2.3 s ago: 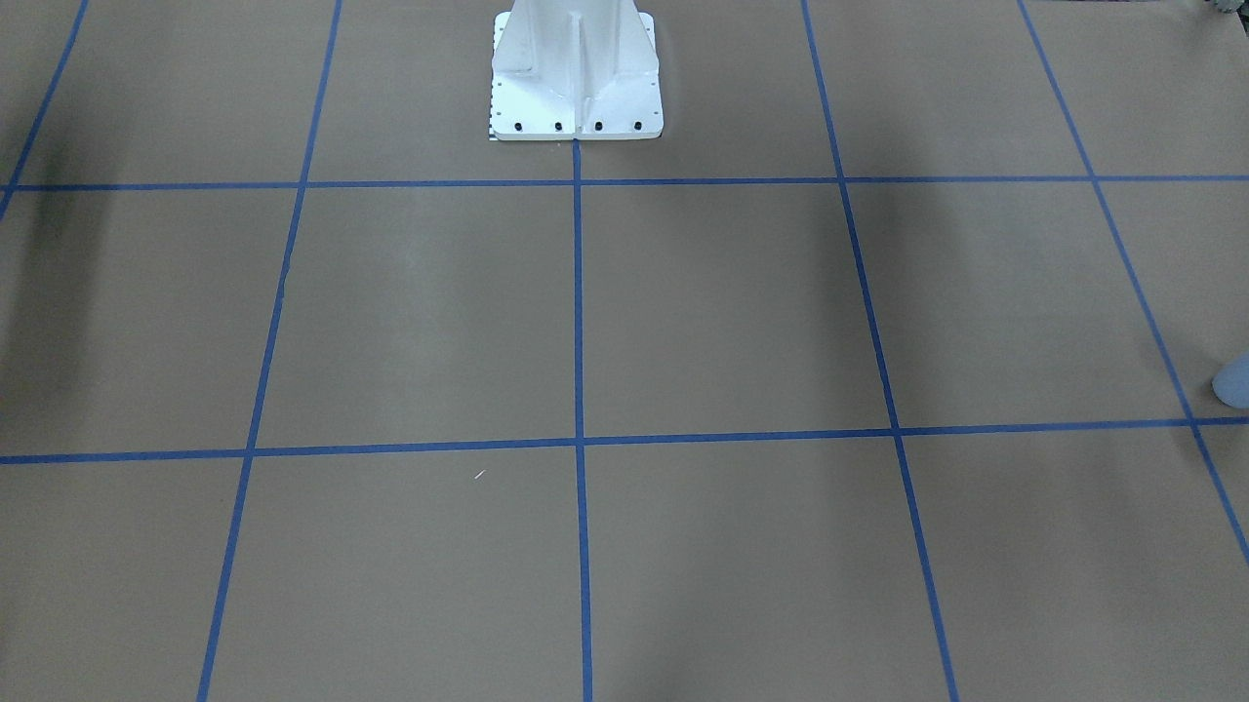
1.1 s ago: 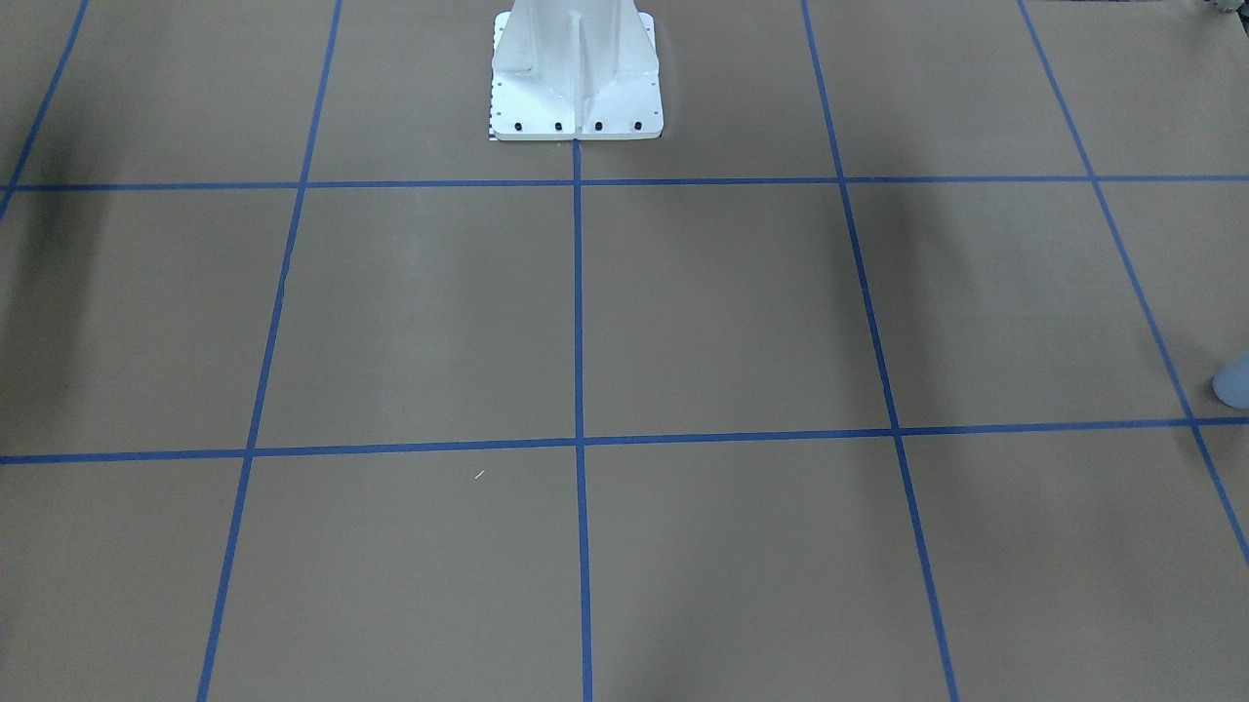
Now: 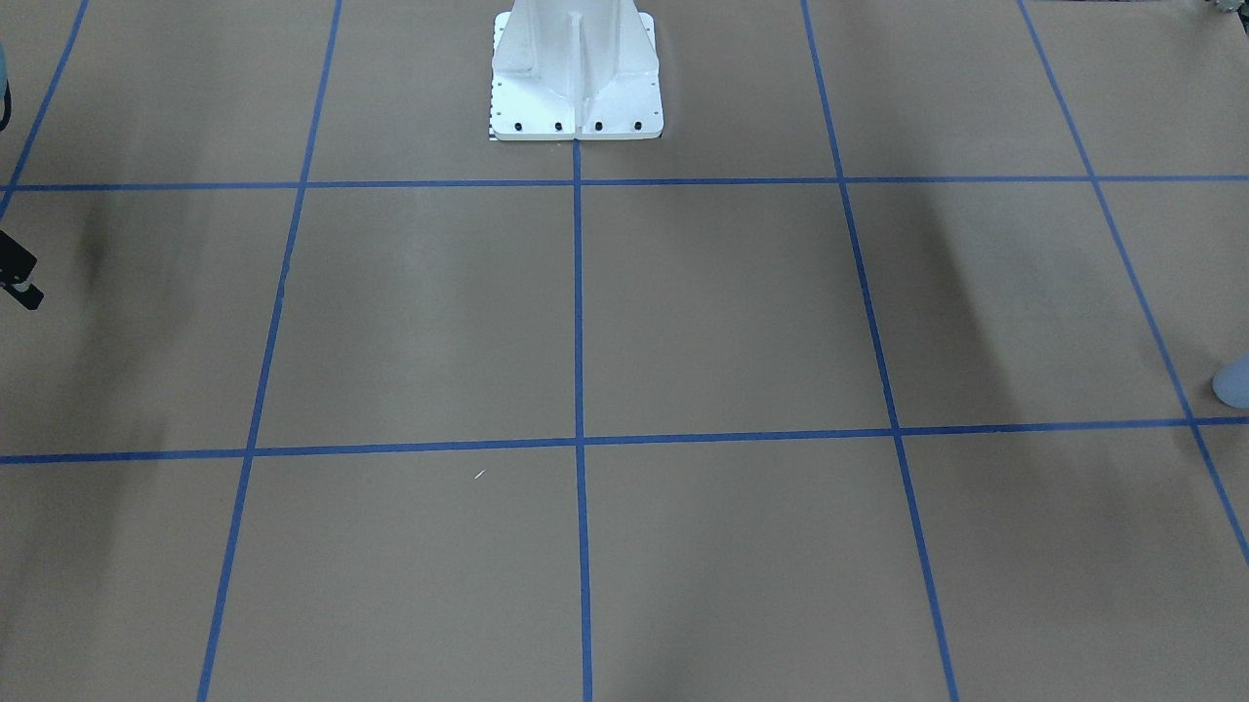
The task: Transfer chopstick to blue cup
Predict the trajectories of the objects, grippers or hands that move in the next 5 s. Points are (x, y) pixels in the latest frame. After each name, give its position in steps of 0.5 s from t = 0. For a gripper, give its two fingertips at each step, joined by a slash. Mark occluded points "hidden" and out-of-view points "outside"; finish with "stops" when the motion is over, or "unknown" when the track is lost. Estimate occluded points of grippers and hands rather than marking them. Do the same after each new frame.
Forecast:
blue cup: (1239, 380) (1239, 380) (1239, 380) (1228, 378) (1187, 370) (1147, 362) (1028, 344) (845, 318) (663, 291) (578, 280) (576, 283)
robot's left gripper: outside outside outside/(1225, 356) outside/(1237, 359) (1247, 344)/(1244, 343) (1211, 341)/(1207, 340) (933, 332)/(929, 332) (695, 293)/(691, 294) (562, 283)/(558, 284) (554, 283)/(551, 284) (554, 282)/(535, 284)
robot's right gripper: (27, 314)/outside (40, 316)/outside (43, 316)/outside (47, 317)/outside (48, 317)/outside (50, 317)/outside (51, 317)/outside (53, 318)/outside stops

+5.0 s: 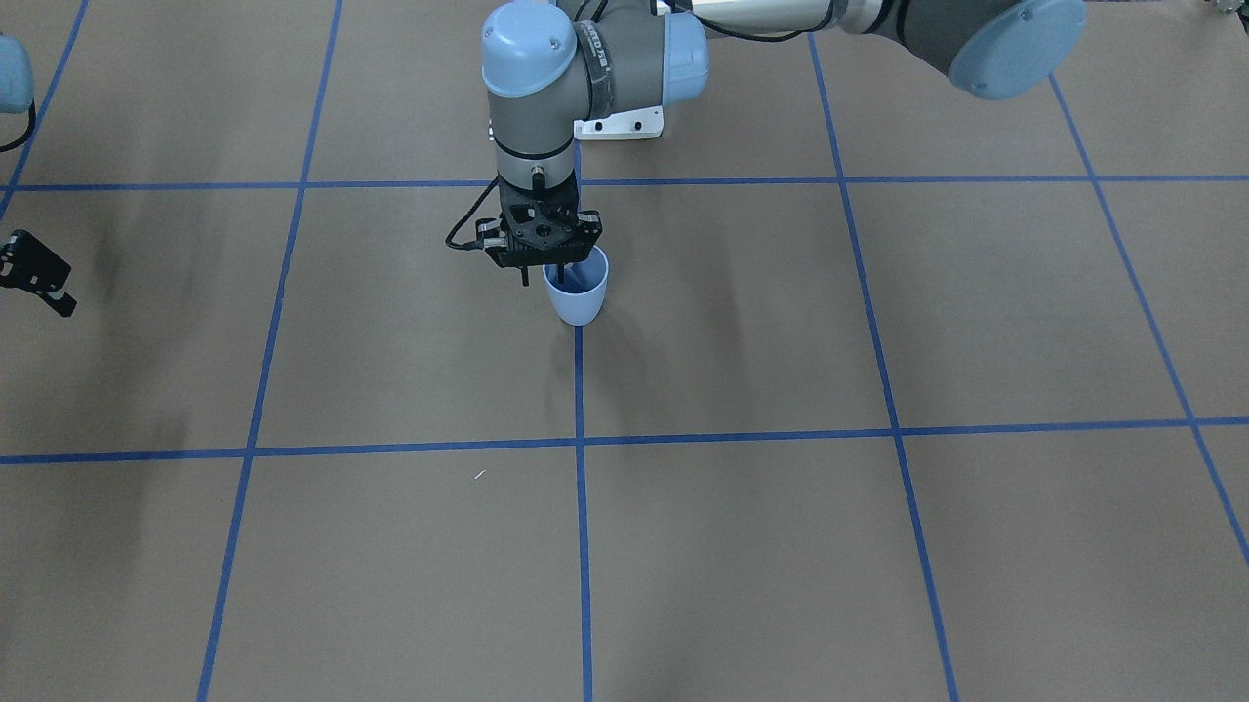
robot's left gripper: (555, 281)/(531, 283) (647, 270)/(568, 267) (940, 330)/(852, 314) outside/(1164, 352) outside outside outside stops
robot's right gripper: (62, 321)/outside (63, 324)/outside (21, 327)/outside outside outside outside outside outside outside outside outside

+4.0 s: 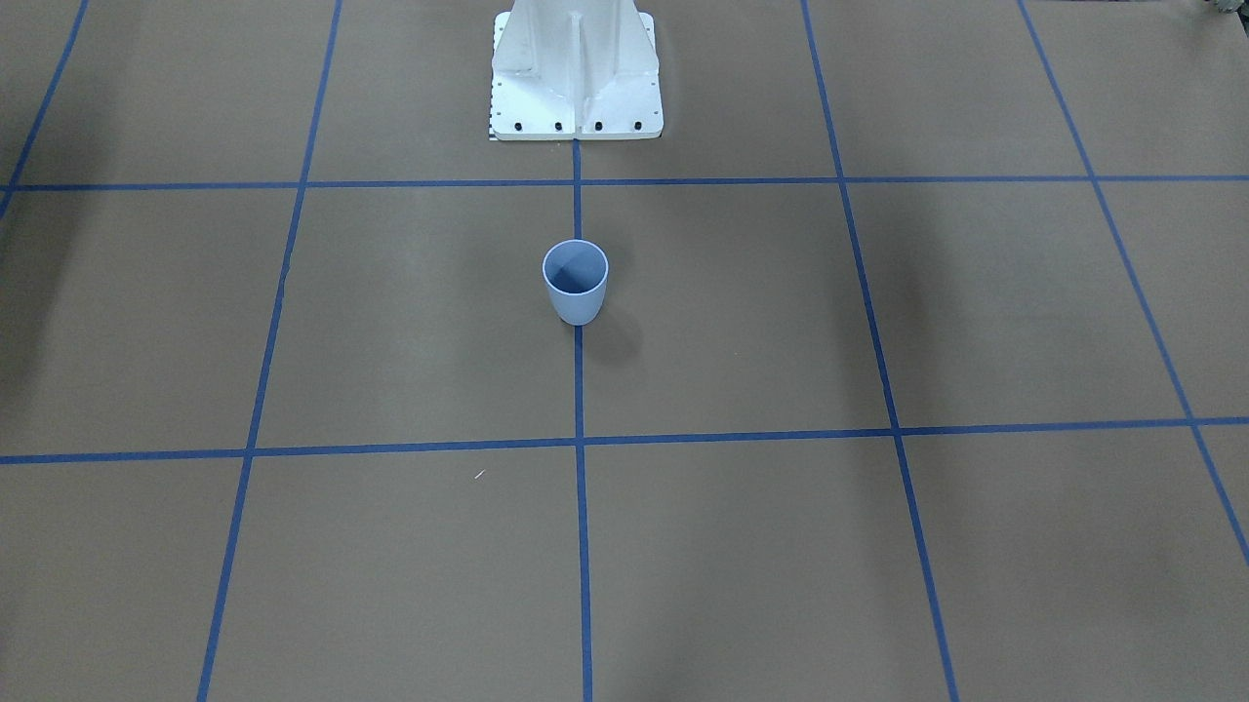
pink chopstick: hidden hidden hidden hidden hidden (287, 333) (359, 314) (491, 278) (520, 267) (537, 274) (550, 282)
robot's right gripper: outside outside outside outside outside (82, 386)/(74, 385) (371, 327)/(363, 325) (469, 291)/(462, 288) (494, 280)/(487, 277) (510, 273)/(503, 270) (532, 268)/(508, 259)

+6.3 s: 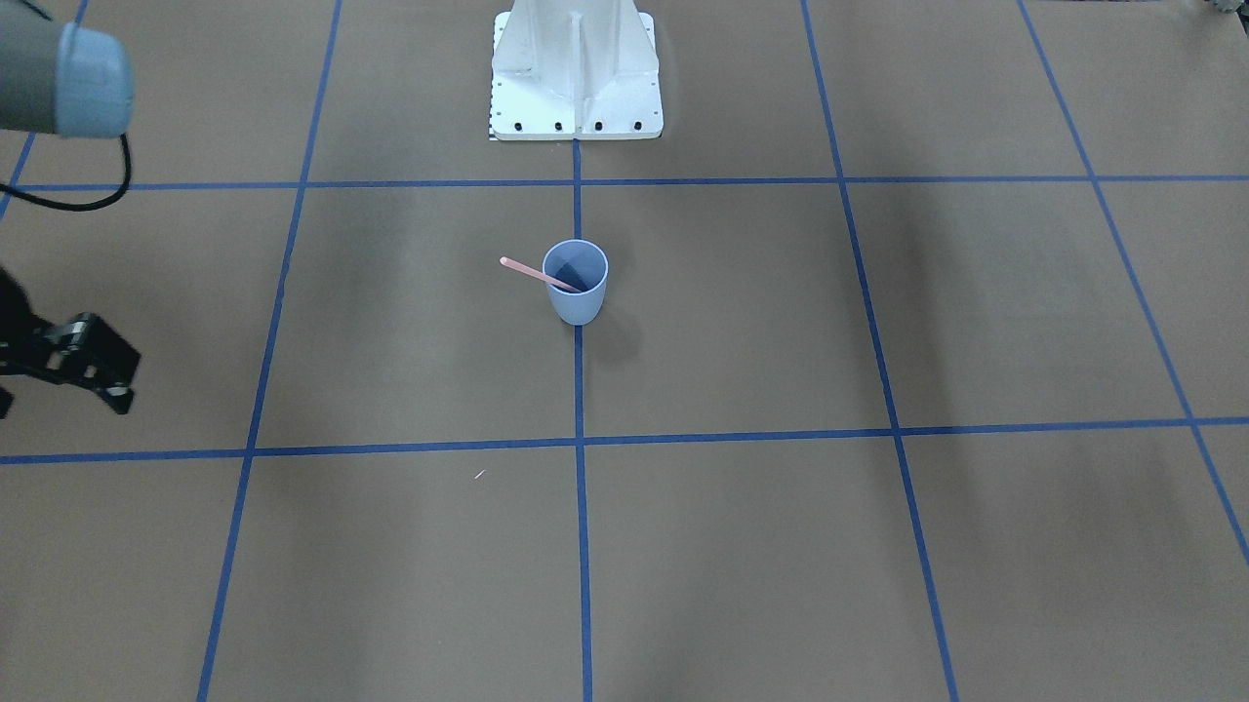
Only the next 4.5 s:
robot's right gripper: (139, 415)/(24, 422) outside outside outside stops

